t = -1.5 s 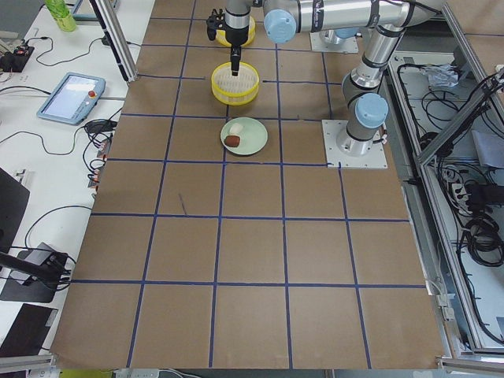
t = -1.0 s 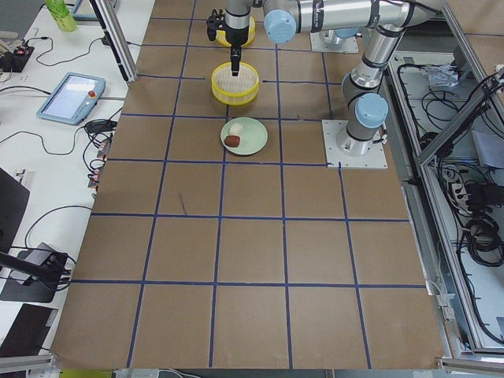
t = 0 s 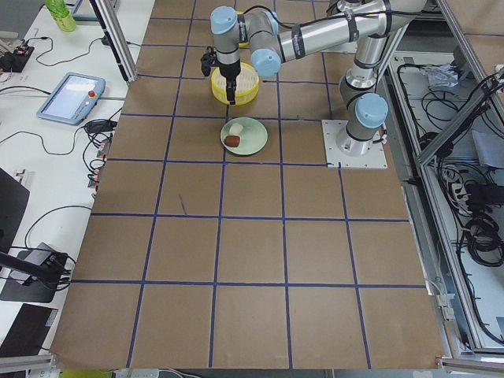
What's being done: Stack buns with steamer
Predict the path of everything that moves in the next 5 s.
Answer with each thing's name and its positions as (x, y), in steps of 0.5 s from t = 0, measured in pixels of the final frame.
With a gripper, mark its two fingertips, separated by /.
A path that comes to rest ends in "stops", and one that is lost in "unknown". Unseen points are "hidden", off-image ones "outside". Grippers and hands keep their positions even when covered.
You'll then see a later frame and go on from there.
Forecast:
white bun: (235, 129) (235, 129) (235, 129) (234, 129) (232, 123) (228, 106) (223, 90) (221, 81) stops
robot's left gripper: (233, 105)/(234, 88) (231, 124)/(232, 109) (237, 132)/(238, 117) (240, 132)/(240, 122) (236, 125)/(236, 124) (226, 112)/(226, 111) (224, 91)/(224, 91) (223, 77)/(223, 76) (226, 78)/(225, 76) (226, 78)/(225, 65) (219, 81)/(221, 65)
robot's right gripper: outside outside outside outside outside outside (233, 1)/outside (229, 8)/outside (232, 16)/(232, 6) (235, 21)/(235, 13) (236, 20)/(236, 18)

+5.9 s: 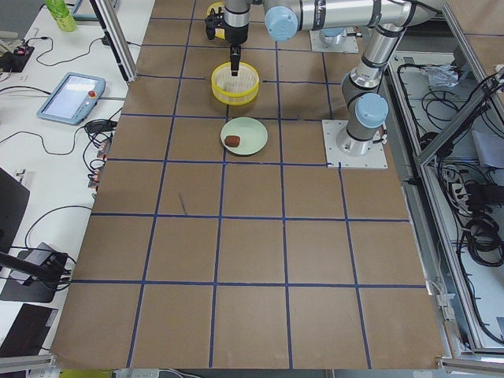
yellow steamer tray: (227, 20) (223, 32) (225, 46) (229, 61) (232, 69) stops
robot's right gripper: (228, 12)/(228, 11) (228, 21)/(229, 21) (234, 44)/(235, 43) (237, 55)/(237, 54) (236, 57)/(237, 56) (239, 57)/(239, 55) (239, 58)/(239, 56) (239, 58)/(239, 57) (239, 59)/(239, 58) (238, 60)/(239, 59) (236, 58)/(237, 50)

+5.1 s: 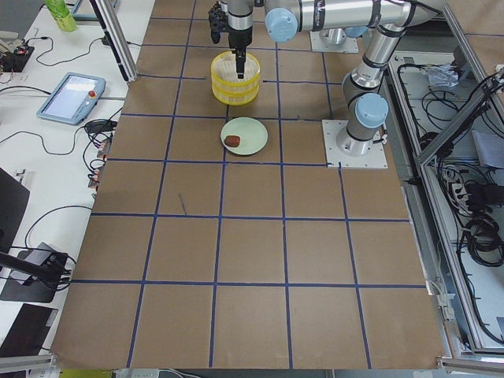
brown bun: (232, 141) (232, 141) (232, 141) (232, 141) (232, 141) (232, 141) (232, 141) (232, 141) (232, 141) (230, 130) (227, 104)
robot's left gripper: (241, 78)/(242, 62) (240, 78)/(241, 62) (240, 78)/(241, 62) (239, 79)/(241, 63) (240, 89)/(241, 73) (235, 114)/(237, 97) (230, 132)/(232, 116) (235, 140)/(237, 125) (237, 144)/(239, 132) (235, 139)/(236, 137) (232, 113)/(233, 112)
robot's right gripper: (235, 55)/(236, 45) (241, 11)/(242, 0) outside stops

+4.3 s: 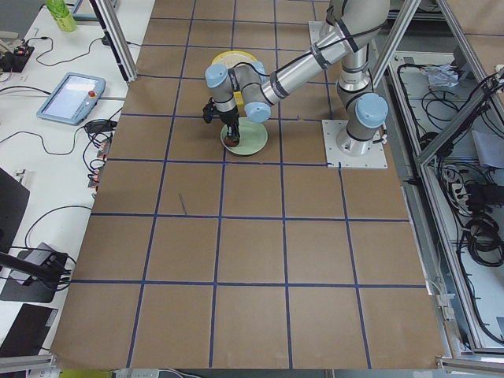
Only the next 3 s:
brown bun: (232, 141) (229, 116) (226, 92) (227, 83) (228, 74) stops
robot's left gripper: (237, 144)/(238, 136) (233, 129)/(233, 127) (232, 89)/(232, 88) (234, 67)/(235, 66) (235, 73)/(236, 62) (227, 77)/(230, 62) (235, 76)/(236, 60)

